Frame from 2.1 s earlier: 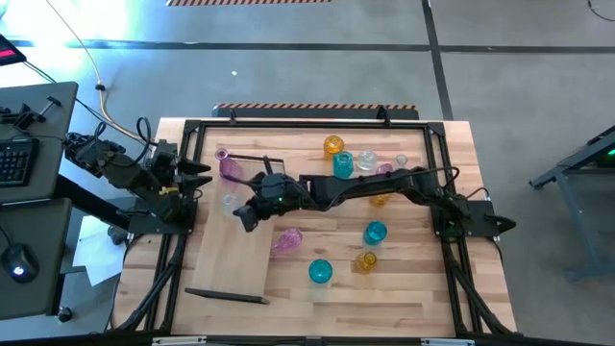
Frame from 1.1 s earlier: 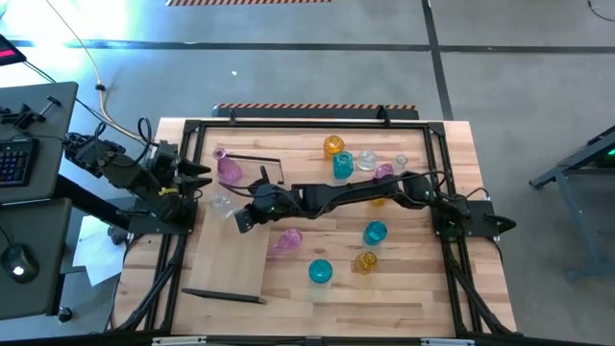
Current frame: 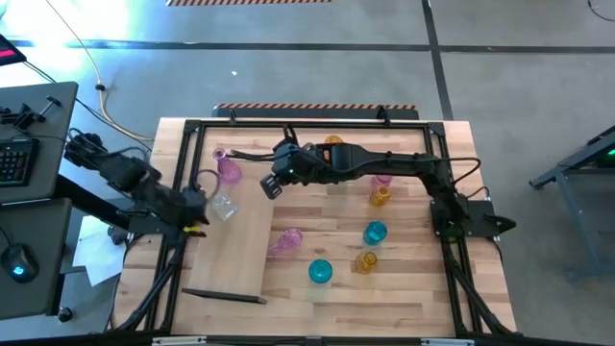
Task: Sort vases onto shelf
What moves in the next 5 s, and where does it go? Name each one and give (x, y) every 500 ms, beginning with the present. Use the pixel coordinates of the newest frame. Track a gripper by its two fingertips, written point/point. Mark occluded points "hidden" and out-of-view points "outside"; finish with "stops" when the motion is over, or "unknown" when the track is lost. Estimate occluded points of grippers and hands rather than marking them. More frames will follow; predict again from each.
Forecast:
robot's left gripper: (208, 224)/(206, 235) (217, 215)/(218, 225) (220, 213)/(222, 224) (220, 213)/(222, 224) (221, 212)/(223, 222) (222, 212)/(224, 223) (224, 213)/(225, 223) (224, 213)/(225, 223) (224, 211)/(226, 222) (232, 210)/(232, 221) (208, 162)/(211, 173)
robot's right gripper: (273, 168)/(273, 168) (272, 173)/(272, 173) (265, 195)/(265, 195) (242, 207)/(242, 207) (238, 206)/(238, 206) (237, 204)/(237, 204) (236, 201)/(236, 201) (236, 195)/(236, 195) (235, 196)/(235, 196) (264, 169)/(264, 169) (327, 184)/(330, 180)

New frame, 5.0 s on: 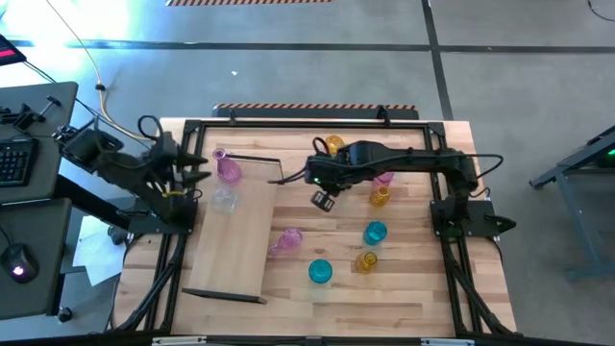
teal glass vase: (320, 271) (320, 271) (320, 271) (320, 271) (320, 271) (320, 271) (320, 272) (319, 273) (318, 274) (324, 291) (324, 291)
robot's left gripper: (208, 162)/(211, 173) (199, 149)/(204, 158) (199, 142)/(205, 148) (199, 142)/(206, 150) (197, 149)/(203, 157) (197, 150)/(203, 159) stops
robot's right gripper: (327, 184)/(330, 180) (331, 218)/(333, 201) (327, 217)/(324, 201) (322, 230)/(327, 217) (318, 257)/(326, 242) (321, 271)/(327, 255) (319, 274)/(325, 258) (321, 274)/(325, 263) (322, 270)/(324, 264) (320, 264)/(320, 263) (322, 281)/(324, 274)

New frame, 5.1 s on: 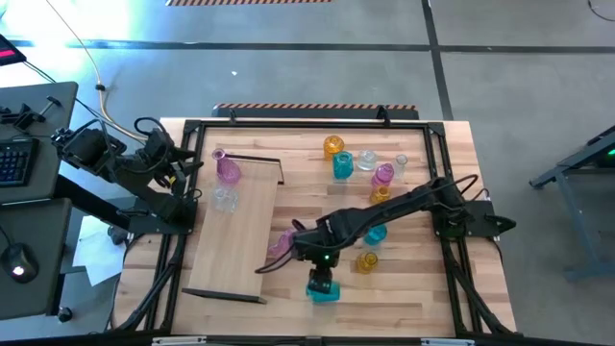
teal glass vase: (324, 291) (324, 290) (324, 290) (324, 288) (321, 287) (318, 286) (310, 276) (305, 269) (300, 246) (288, 228) (273, 215)
robot's left gripper: (199, 155)/(204, 163) (199, 156)/(204, 165) (199, 156)/(204, 165) (200, 156)/(205, 165) (202, 158)/(208, 166) (204, 158)/(209, 167) (204, 158)/(209, 167) (204, 161)/(209, 169) (204, 162)/(209, 171) (210, 166)/(216, 175) (218, 169)/(224, 179)
robot's right gripper: (318, 284)/(320, 273) (325, 296)/(331, 274) (322, 301)/(328, 279) (324, 299)/(330, 279) (320, 299)/(327, 280) (320, 294)/(325, 280) (311, 290)/(316, 276) (307, 281)/(314, 267) (299, 262)/(308, 249) (272, 231)/(282, 218) (255, 224)/(264, 211)

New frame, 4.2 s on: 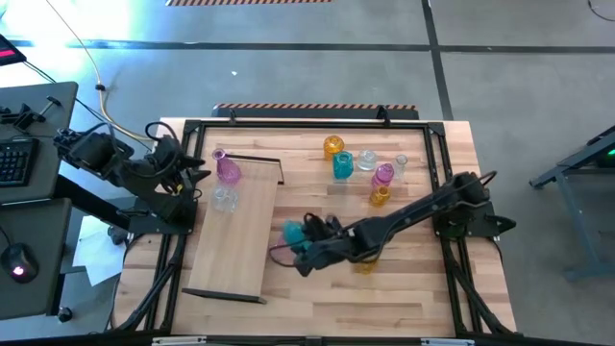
teal glass vase: (297, 235) (282, 223) (266, 210) (258, 206) (257, 210) (256, 213) (254, 216) stops
robot's left gripper: (207, 163)/(212, 172) (214, 167)/(220, 176) (218, 170)/(225, 179) (222, 176)/(228, 185) stops
robot's right gripper: (291, 246)/(302, 234) (264, 224)/(275, 210) (254, 221)/(264, 208) (249, 217)/(258, 204) (248, 220)/(258, 206) (248, 224)/(258, 209) (242, 229)/(250, 211) stops

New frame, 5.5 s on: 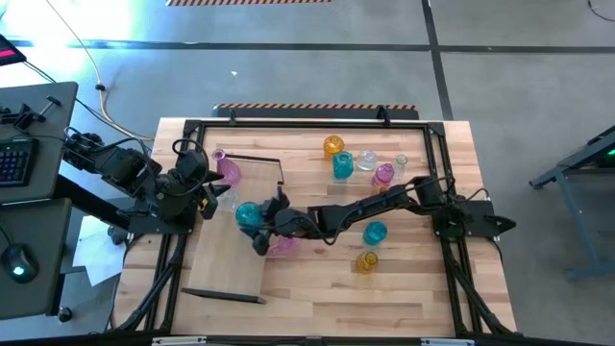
teal glass vase: (249, 216) (248, 216) (247, 218) (247, 218) (247, 218) (247, 218) (247, 218) (244, 224) (237, 236) (230, 248) (224, 258)
robot's right gripper: (241, 227)/(252, 208) (237, 225)/(249, 204) (231, 219)/(243, 197) (253, 195)/(268, 177) (268, 193)/(269, 192) (265, 193)/(265, 193) (252, 195)/(252, 195) (250, 209)/(250, 209) (241, 221)/(241, 221) (238, 234)/(238, 234) (234, 245)/(234, 245)

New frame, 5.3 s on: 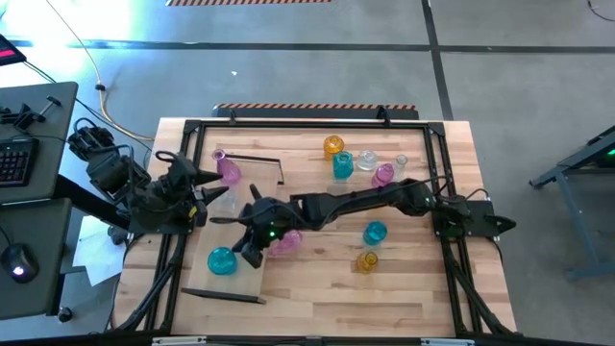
robot's left gripper: (224, 177)/(229, 187) (227, 179)/(232, 190) (228, 183)/(232, 194) (232, 220)/(231, 233) (244, 244)/(240, 257) (243, 230)/(241, 243) (251, 242)/(249, 255) (259, 252)/(255, 264) (254, 263)/(254, 264) (248, 270)/(248, 270) (242, 269)/(242, 269)
robot's right gripper: (234, 250)/(234, 250) (233, 255)/(233, 255) (237, 253)/(237, 253) (260, 236)/(260, 236) (292, 207)/(292, 207) (310, 190)/(310, 190) (320, 160)/(320, 160) (319, 157)/(319, 157) stops

